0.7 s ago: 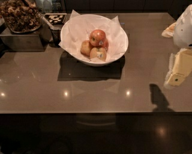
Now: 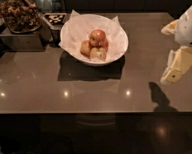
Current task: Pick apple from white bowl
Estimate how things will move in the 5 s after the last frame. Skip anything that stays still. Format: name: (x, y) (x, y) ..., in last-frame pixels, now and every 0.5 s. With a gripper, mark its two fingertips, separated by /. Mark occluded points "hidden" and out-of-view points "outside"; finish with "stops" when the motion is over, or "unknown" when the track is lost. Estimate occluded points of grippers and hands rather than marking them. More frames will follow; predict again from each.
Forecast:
robot gripper: (163, 82)/(162, 31) (158, 64)/(161, 16) (153, 46)/(159, 2) (141, 48)/(152, 9) (124, 42)/(136, 13) (117, 45)/(127, 15) (102, 47)/(112, 17) (96, 47)/(104, 18) (96, 43)/(103, 13) (97, 41)/(103, 11) (91, 46)/(98, 19)

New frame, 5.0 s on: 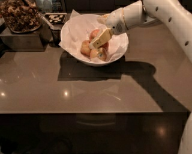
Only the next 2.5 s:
red apple: (97, 38) (97, 38) (97, 38) (97, 37) (97, 35) (98, 28)
robot gripper: (91, 46)/(98, 19) (92, 47)/(98, 23) (93, 48)/(99, 27) (94, 47)/(99, 29) (95, 44)/(100, 29) (94, 36)/(102, 24)

